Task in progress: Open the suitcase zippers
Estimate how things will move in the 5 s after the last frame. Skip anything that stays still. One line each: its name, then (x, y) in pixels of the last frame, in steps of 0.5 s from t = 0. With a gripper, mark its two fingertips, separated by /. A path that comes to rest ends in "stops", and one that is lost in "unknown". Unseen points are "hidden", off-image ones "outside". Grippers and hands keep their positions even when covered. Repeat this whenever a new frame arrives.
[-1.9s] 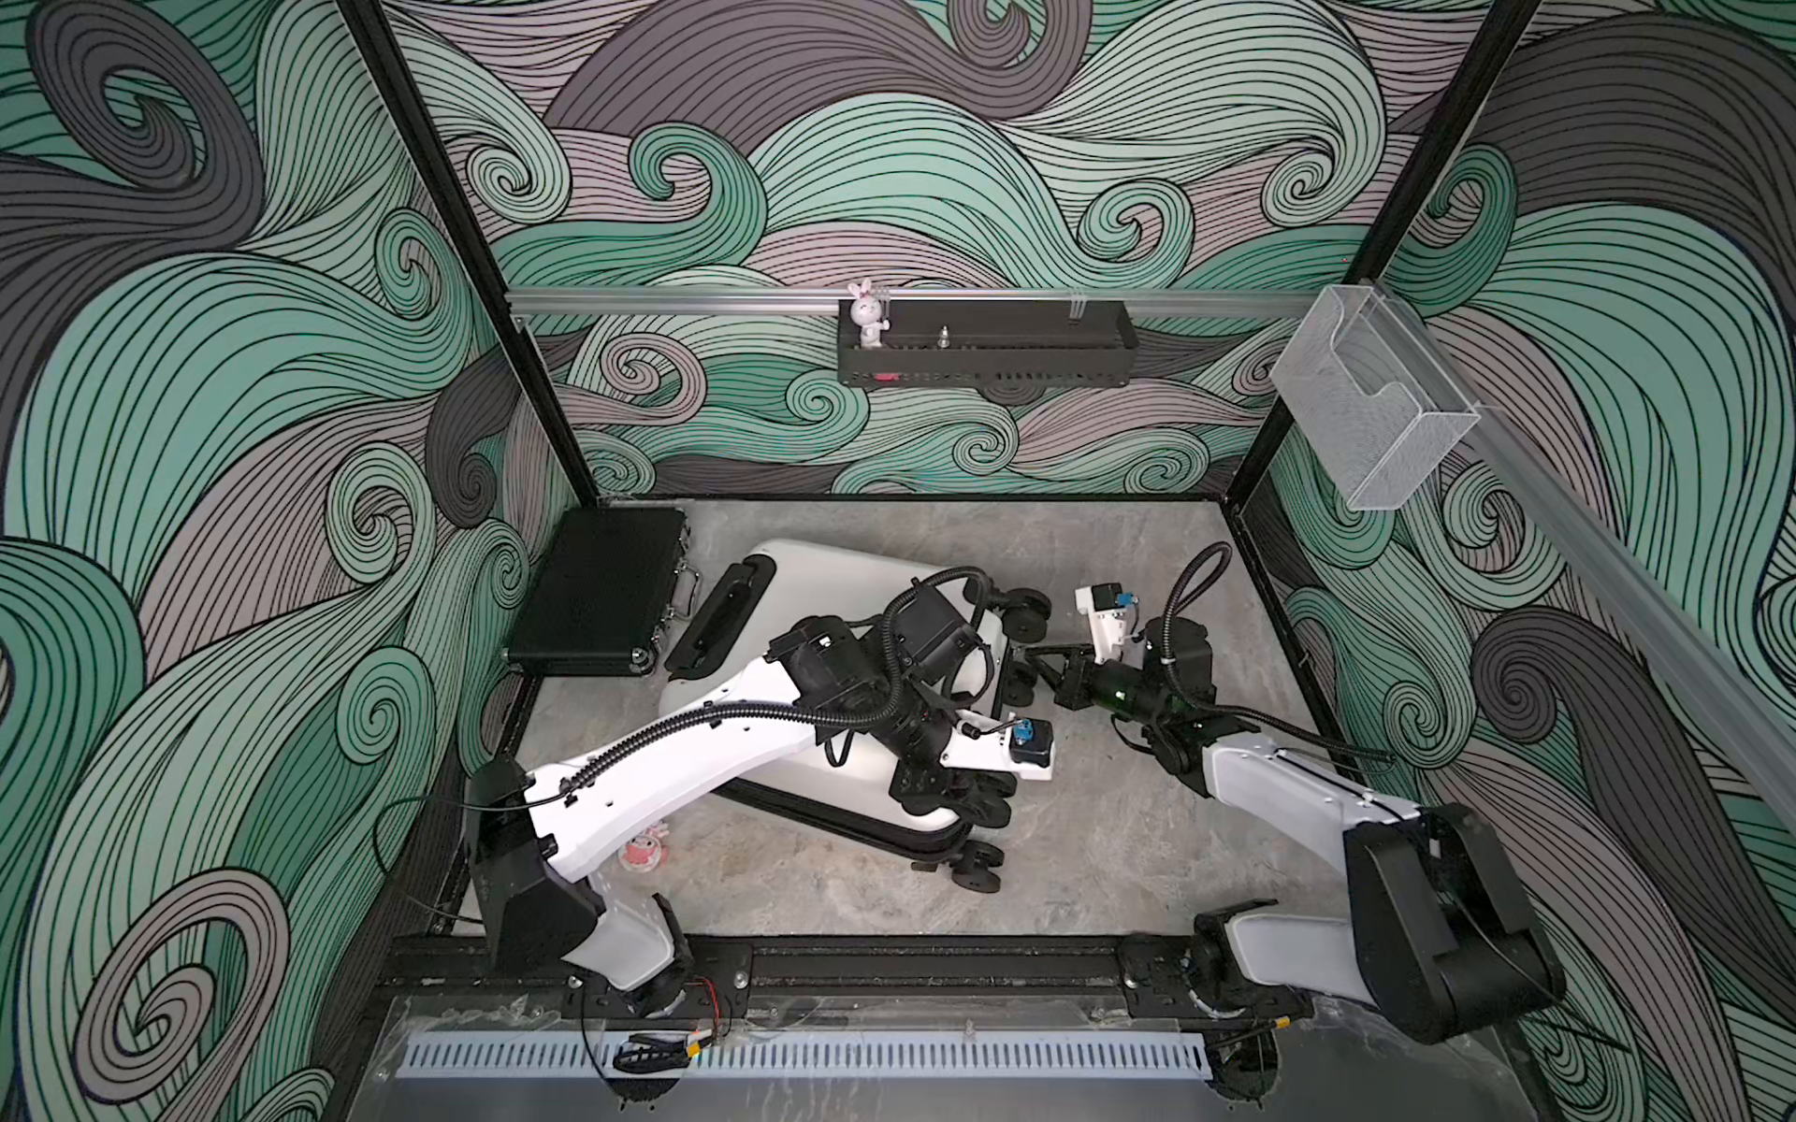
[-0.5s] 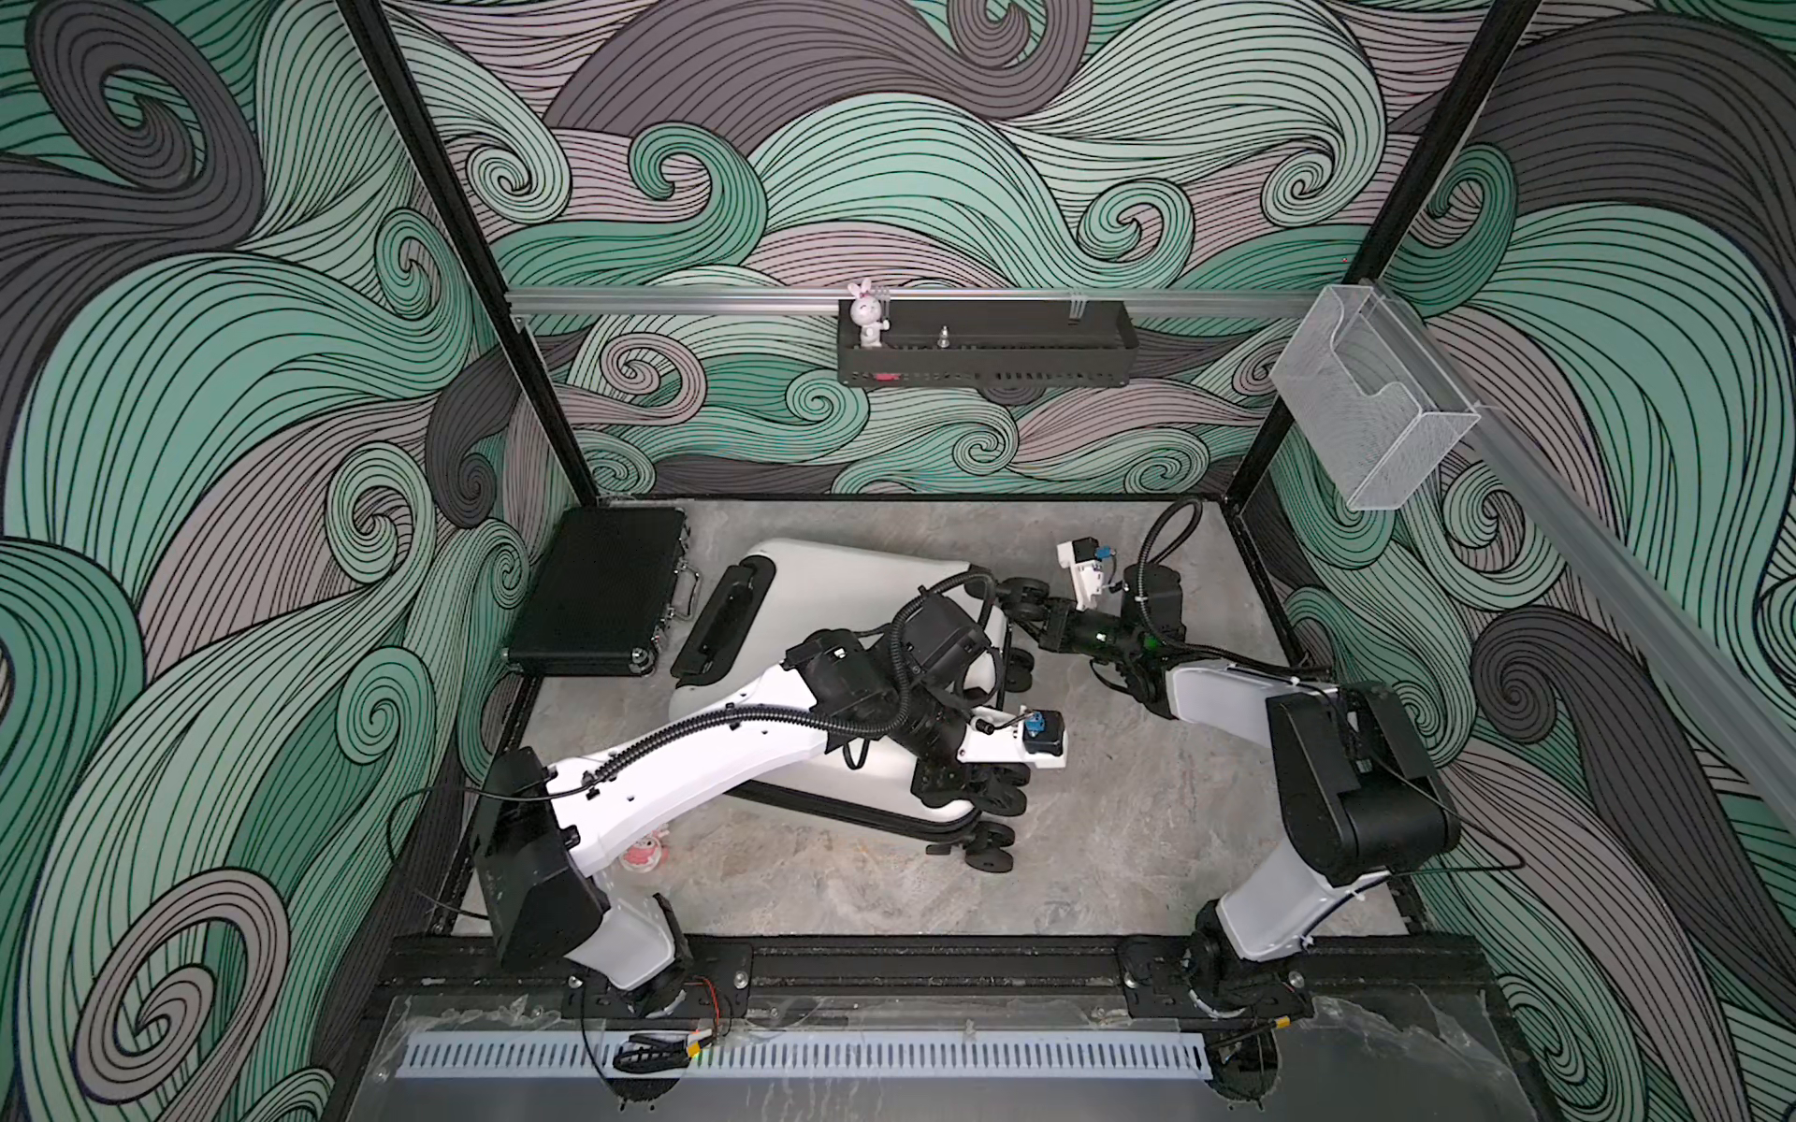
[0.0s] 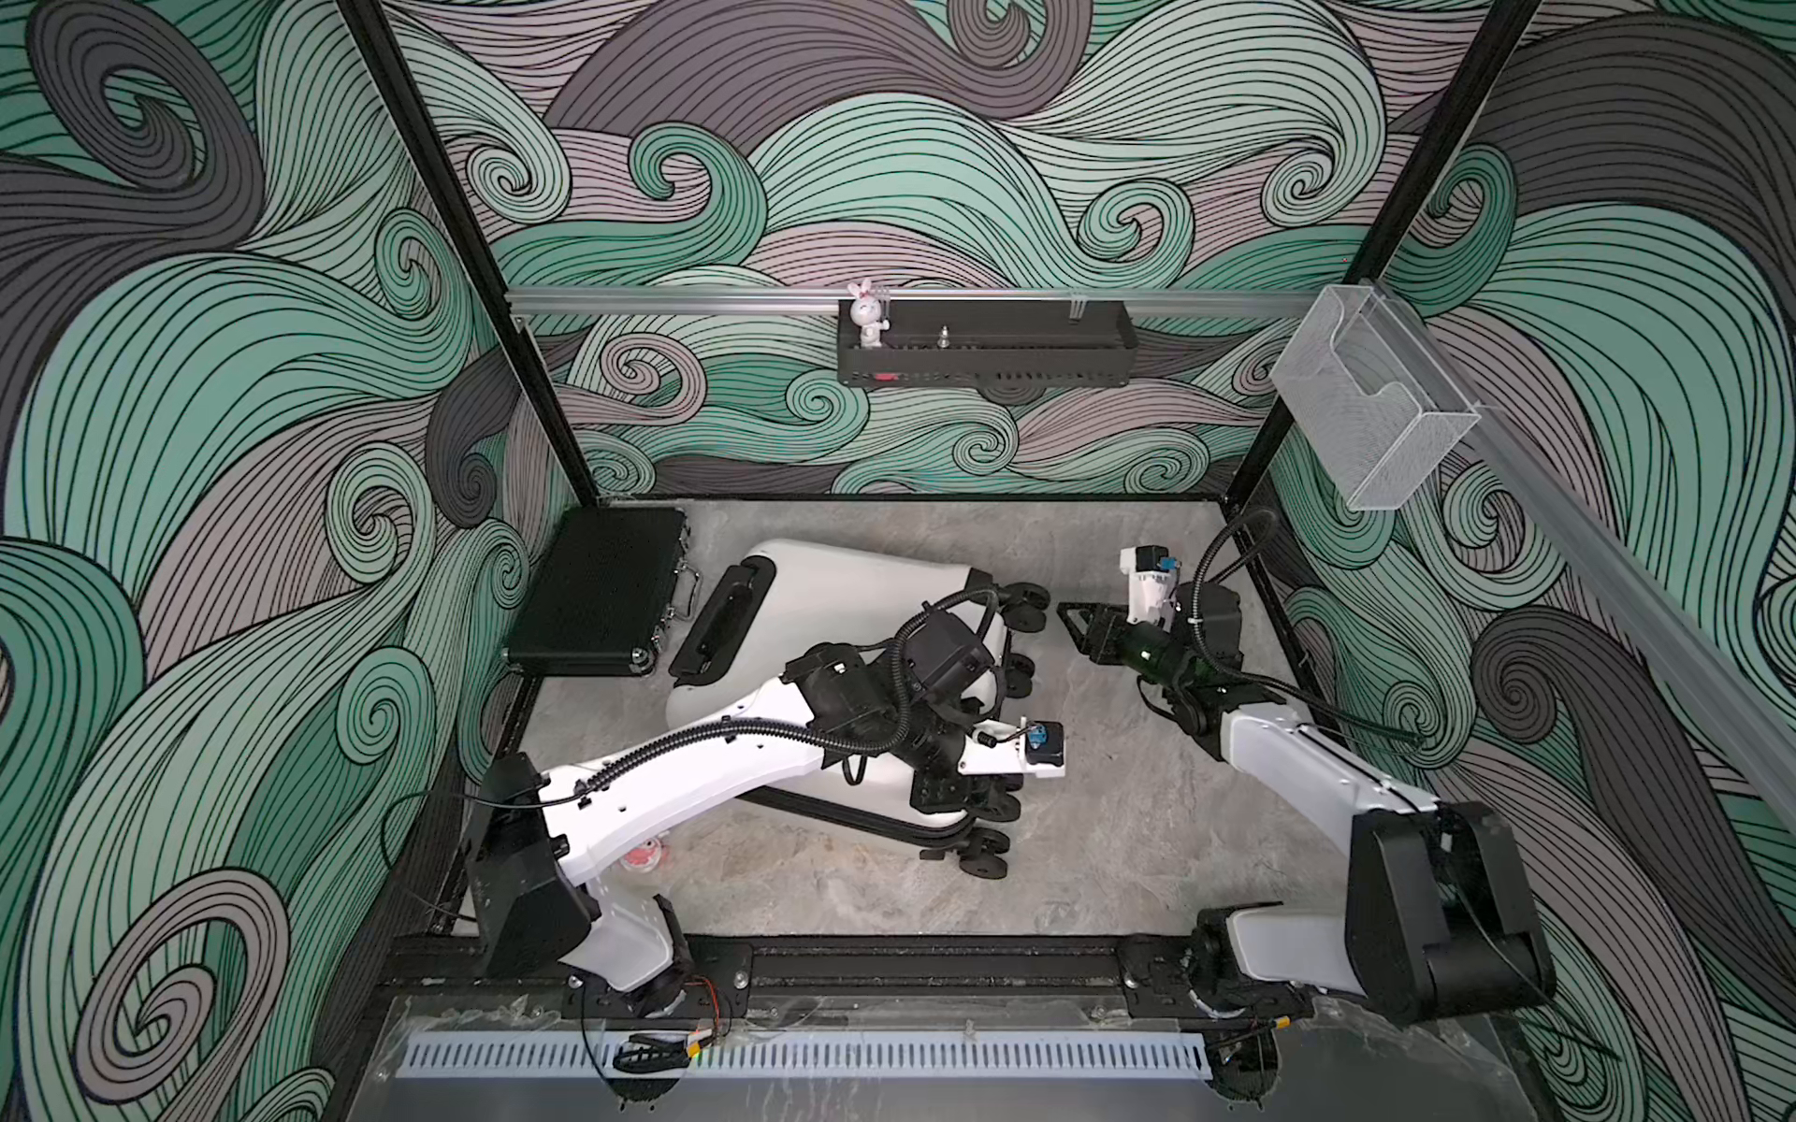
white hard-shell suitcase: (848, 690) (846, 677) (845, 670) (845, 670) (845, 672) (840, 670) (835, 672) (836, 676) (839, 676) (878, 664) (940, 656)
robot's left gripper: (1000, 769)/(998, 803) (1007, 717)/(1014, 764) (922, 662)/(954, 730) (875, 692)/(914, 756) (880, 699)/(918, 764) (871, 722)/(896, 794) (857, 772)/(858, 843) (860, 793)/(851, 857) (869, 816)/(864, 841) (863, 833)/(863, 837) (851, 846)/(850, 850)
robot's right gripper: (1059, 606)/(1080, 608) (1065, 614)/(1097, 604) (1038, 659)/(1062, 636) (999, 767)/(1015, 708) (982, 787)/(989, 744) (978, 764)/(983, 736) (968, 670)/(979, 647) (975, 630)/(989, 612) (976, 627)/(990, 610) (1011, 613)/(1027, 598) (1133, 594)/(1157, 589)

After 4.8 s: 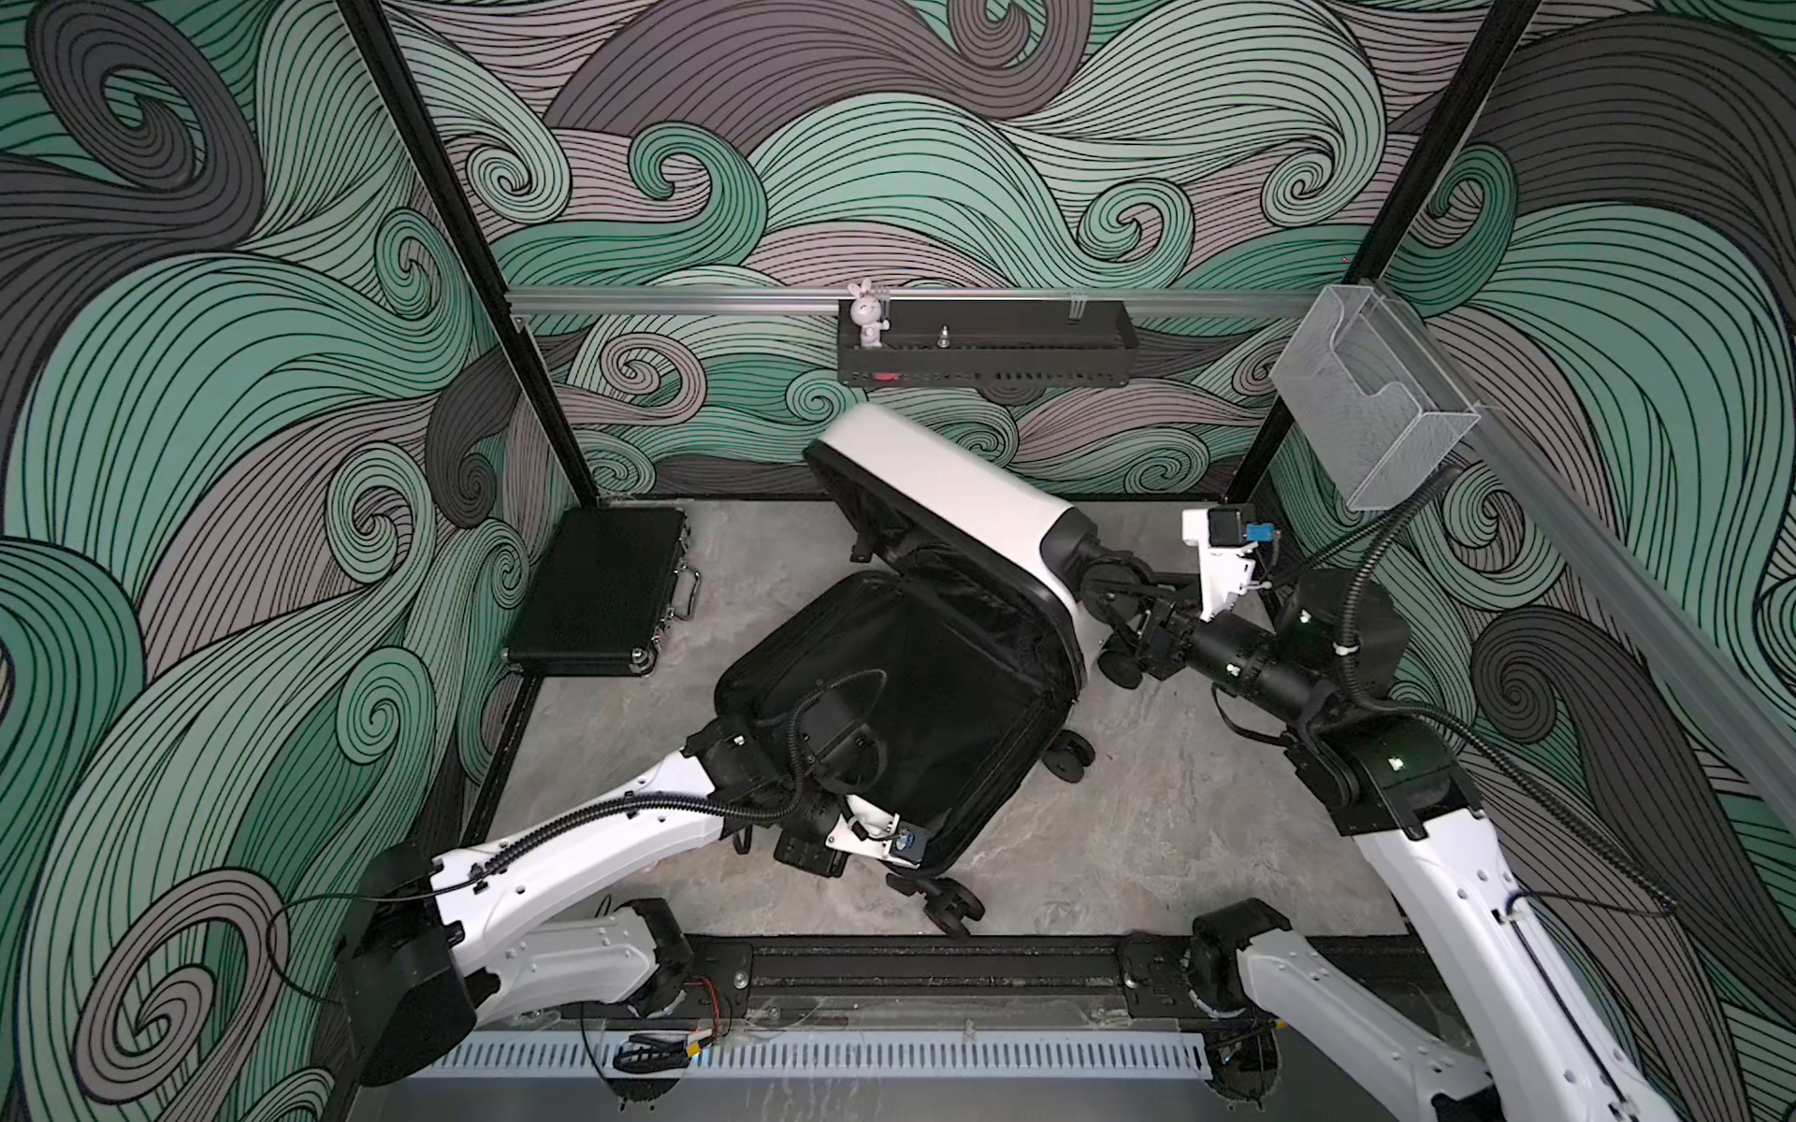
white hard-shell suitcase: (923, 651) (960, 662) (996, 673) (1002, 679) (1000, 680) (991, 682) (970, 686) (948, 678) stops
robot's left gripper: (857, 838)/(855, 842) (850, 854)/(848, 859) (843, 859)/(841, 863) (834, 860)/(832, 865) (831, 862)/(828, 866) (824, 868)/(822, 873) (821, 874)/(818, 879) (833, 865)/(831, 870) (849, 863)/(847, 868) (877, 870)/(875, 875) (883, 877)/(882, 882)
robot's right gripper: (1092, 584)/(1113, 575) (1174, 618)/(1201, 616) (1216, 615)/(1243, 622) (1240, 604)/(1265, 619) (1259, 597)/(1279, 617) (1248, 587)/(1266, 608) (1216, 586)/(1232, 607) (1181, 564)/(1195, 584) (1165, 556)/(1176, 576) (1162, 551)/(1171, 571) (1159, 561)/(1172, 586)

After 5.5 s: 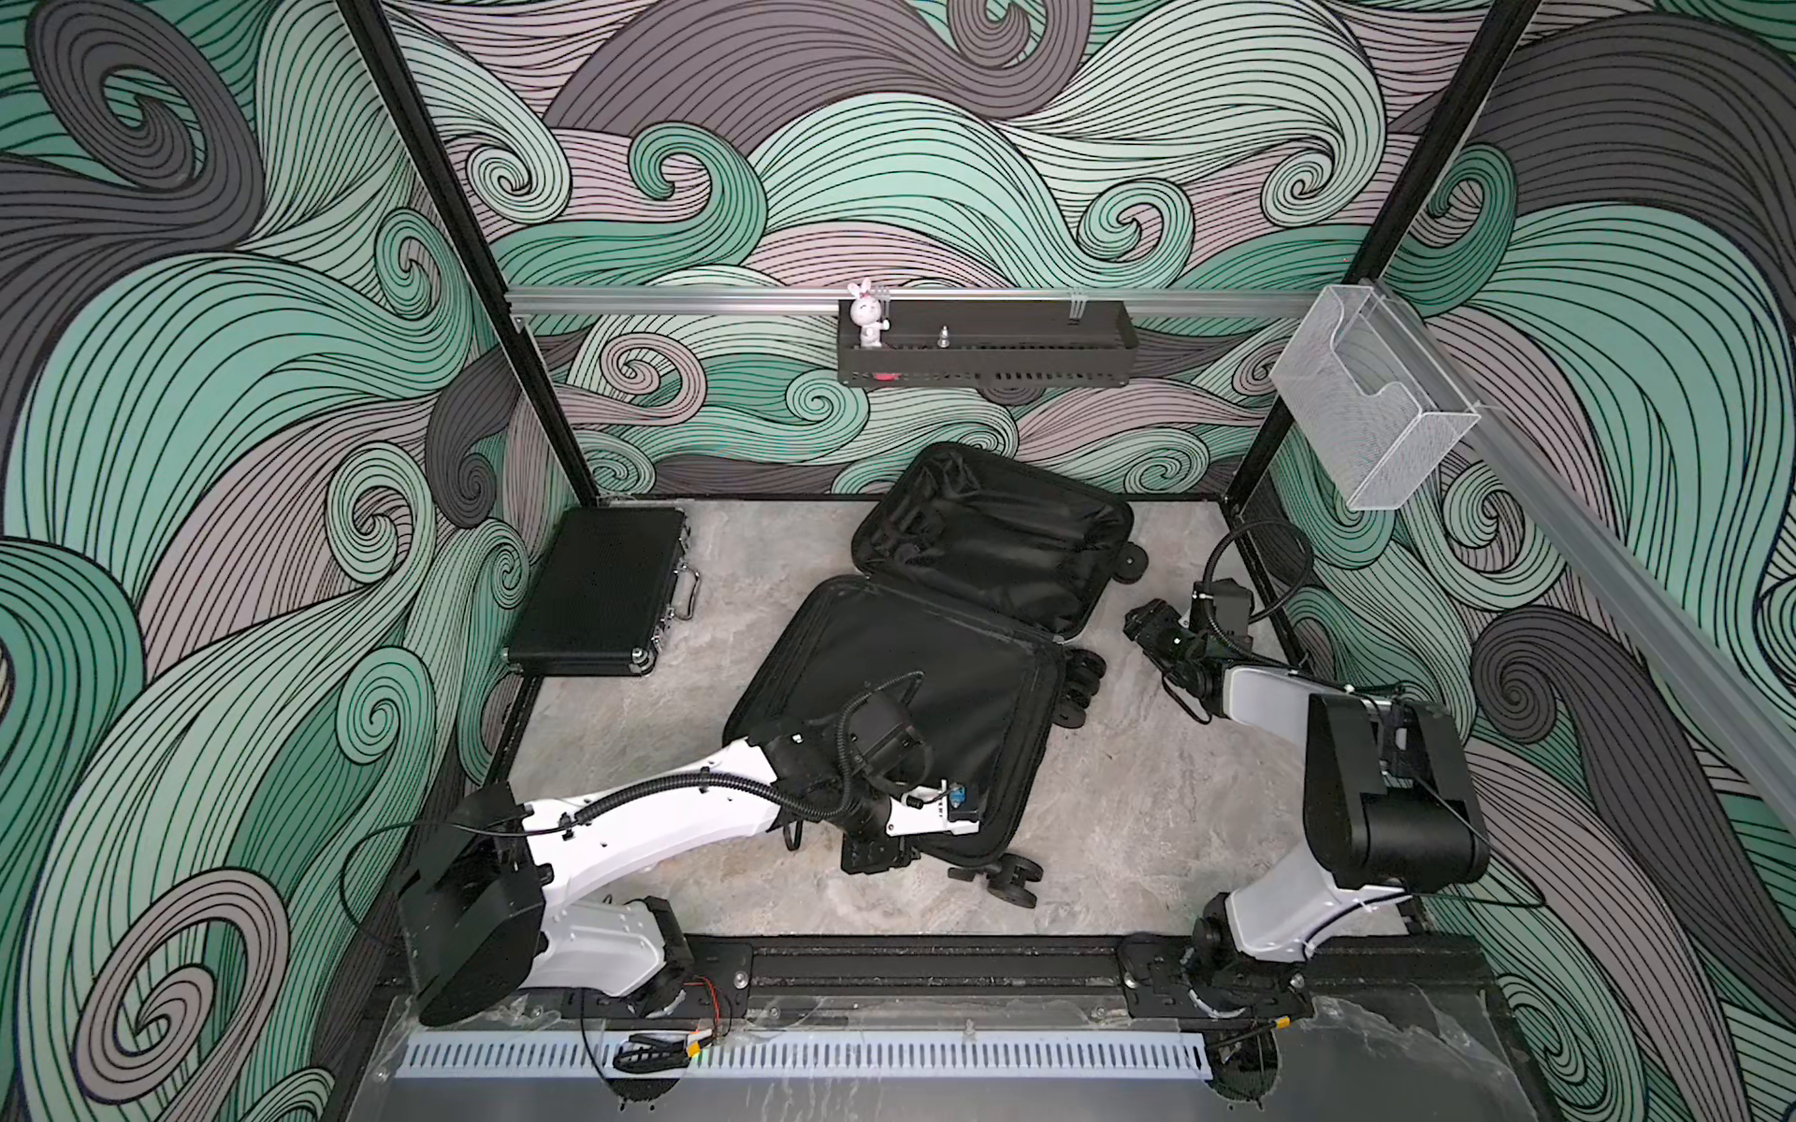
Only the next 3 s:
robot's left gripper: (914, 846)/(914, 851) (890, 721)/(924, 786) (672, 626)/(750, 633) (615, 695)/(688, 679) (652, 682)/(719, 674) (644, 651)/(710, 639) (644, 653)/(710, 641)
robot's right gripper: (1129, 613)/(1156, 641) (1164, 584)/(1209, 609) (1156, 635)/(1226, 652) (1150, 655)/(1221, 665) (1116, 646)/(1180, 647) stops

